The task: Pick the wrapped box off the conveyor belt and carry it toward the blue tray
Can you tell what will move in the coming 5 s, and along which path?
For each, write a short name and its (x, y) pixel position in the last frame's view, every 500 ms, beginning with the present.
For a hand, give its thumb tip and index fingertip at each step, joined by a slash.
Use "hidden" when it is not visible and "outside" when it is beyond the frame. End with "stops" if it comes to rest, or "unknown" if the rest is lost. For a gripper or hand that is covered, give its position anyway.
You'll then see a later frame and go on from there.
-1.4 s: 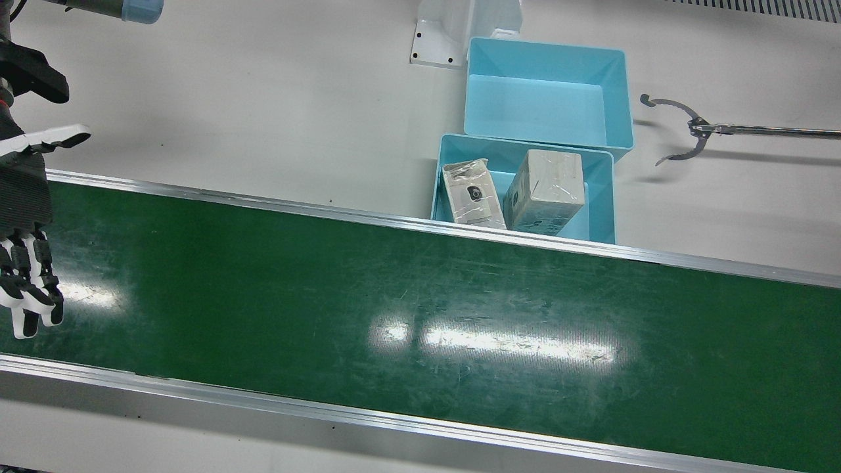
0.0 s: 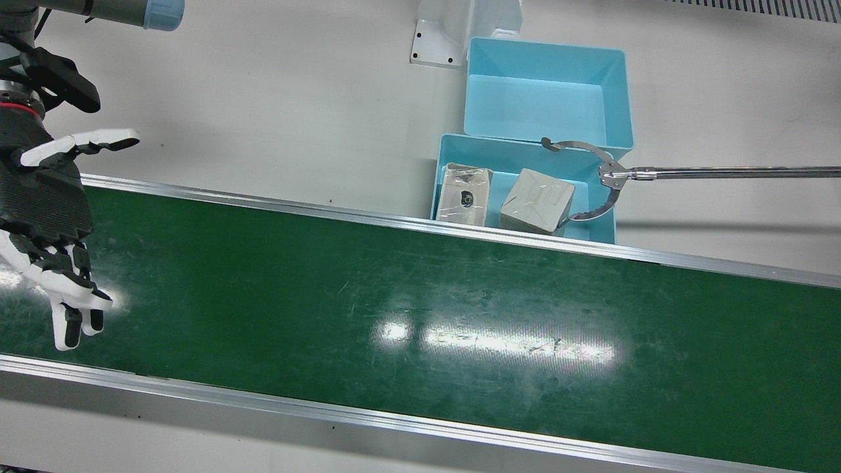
large plastic-wrapped white box: hidden hidden hidden hidden hidden hidden (840, 349) (836, 355) (828, 365) (820, 361) (811, 356)
grey printed carton: (536, 205) (537, 205) (538, 205) (558, 207) (665, 218) (772, 230) (796, 233) stops
small wrapped camera box: (464, 198) (464, 198) (464, 198) (464, 198) (464, 198) (464, 198) (464, 198) (464, 198) (464, 198) (476, 205) (485, 209)
metal reacher tool: (690, 173) (694, 182) (697, 191) (706, 193) (736, 164) (767, 134) (709, 143) (661, 152) (642, 152) (653, 151) (661, 158)
five-fingered robot hand: (138, 138)/(112, 302) (134, 137)/(109, 298) (131, 135)/(106, 295) (127, 135)/(103, 291) (125, 138)/(99, 285) (123, 141)/(95, 280) (118, 139)/(89, 281) (118, 136)/(87, 289) (122, 134)/(91, 300) (116, 175)/(105, 306) (108, 207)/(122, 305)

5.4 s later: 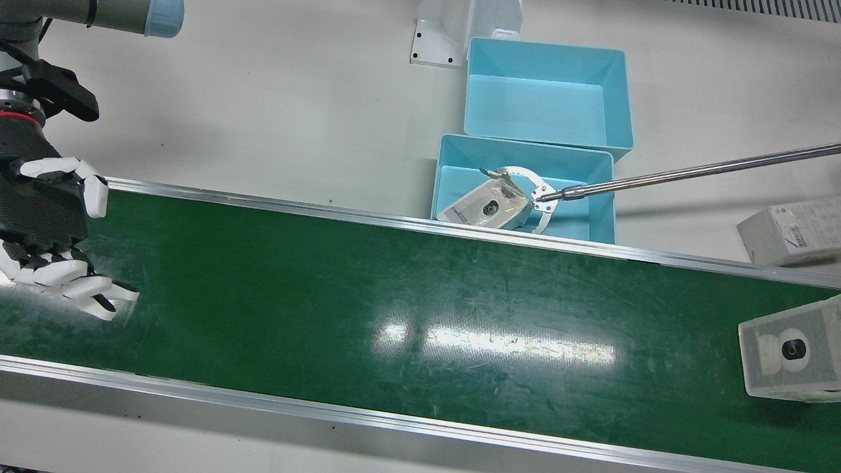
large plastic-wrapped white box: (802, 351) (788, 346) (773, 341) (753, 337) (734, 334) (711, 330) (685, 325) (658, 321) (630, 317) (603, 313) (576, 309)
small wrapped camera box: (485, 208) (506, 178) (519, 160) hidden hidden hidden hidden hidden hidden hidden hidden
metal reacher tool: (662, 179) (675, 153) (690, 128) (706, 105) (723, 83) (732, 68) (727, 67) stops
five-fingered robot hand: (97, 214)/(137, 294) (109, 203)/(137, 293) (120, 195)/(141, 293) (129, 193)/(147, 295) (138, 191)/(154, 297) (175, 191)/(186, 302) (262, 197)/(260, 313) (339, 202)/(327, 323) (362, 207)/(351, 333) (384, 212)/(376, 343) (399, 216)/(391, 350)

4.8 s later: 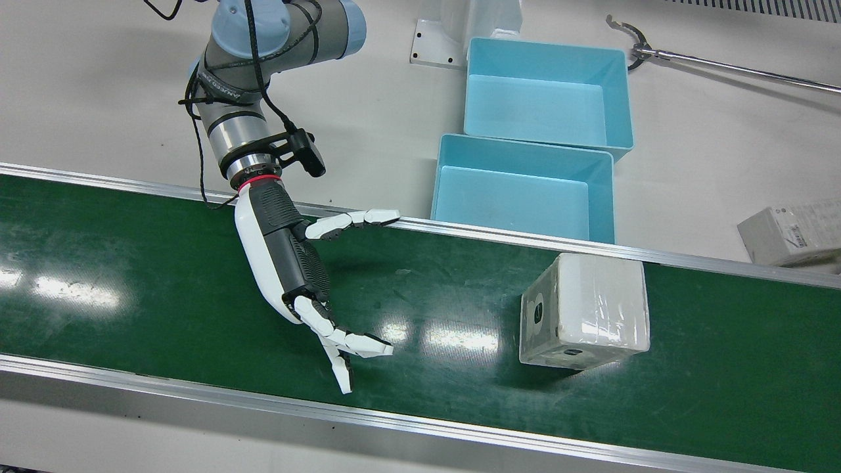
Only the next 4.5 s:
large plastic-wrapped white box: (585, 310) (559, 307) (534, 304) (508, 300) (482, 296) (459, 291) (456, 265) (478, 206) (501, 146) (515, 108)
five-fingered robot hand: (399, 215)/(392, 349) (398, 217)/(389, 350) (396, 218)/(387, 351) (411, 221)/(404, 350) (437, 225)/(433, 350) (450, 229)/(454, 348) (450, 212)/(464, 322) (466, 155)/(482, 260) (481, 99)/(501, 198) (491, 62)/(513, 158)

